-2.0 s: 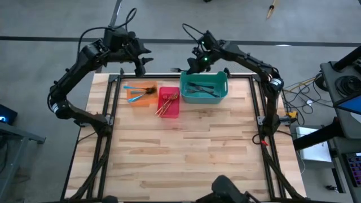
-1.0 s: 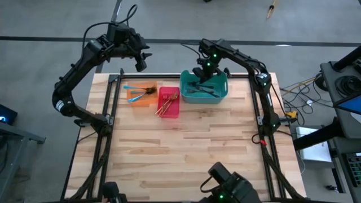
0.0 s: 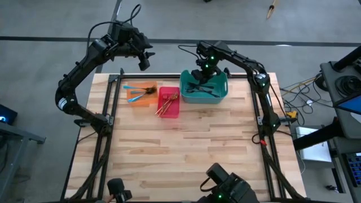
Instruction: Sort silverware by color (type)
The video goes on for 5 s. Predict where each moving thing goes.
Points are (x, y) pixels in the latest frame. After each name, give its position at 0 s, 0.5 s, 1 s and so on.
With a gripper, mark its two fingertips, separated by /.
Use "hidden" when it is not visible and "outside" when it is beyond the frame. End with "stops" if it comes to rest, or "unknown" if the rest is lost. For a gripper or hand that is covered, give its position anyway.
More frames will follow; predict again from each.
robot's left gripper: (152, 48)/(154, 53) (156, 56)/(157, 61) (155, 73)/(154, 77) (149, 86)/(149, 87) (145, 95)/(145, 95) (145, 108)/(145, 108) (146, 108)/(146, 108) (147, 103)/(147, 103) (150, 94)/(150, 94) (158, 69)/(158, 69) (163, 18)/(163, 18)
robot's right gripper: (200, 84)/(202, 83) (206, 80)/(207, 80) (190, 79)/(191, 78) (195, 91)/(195, 90) (202, 100)/(202, 100) (203, 102)/(203, 102) (209, 100)/(209, 100) (221, 107)/(221, 107) (228, 106)/(228, 106) stops

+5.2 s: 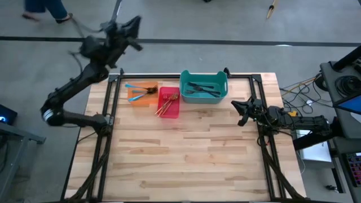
robot's left gripper: (142, 15)/(142, 15) (109, 57)/(109, 57) (123, 85)/(123, 85) (133, 93)/(133, 93) stops

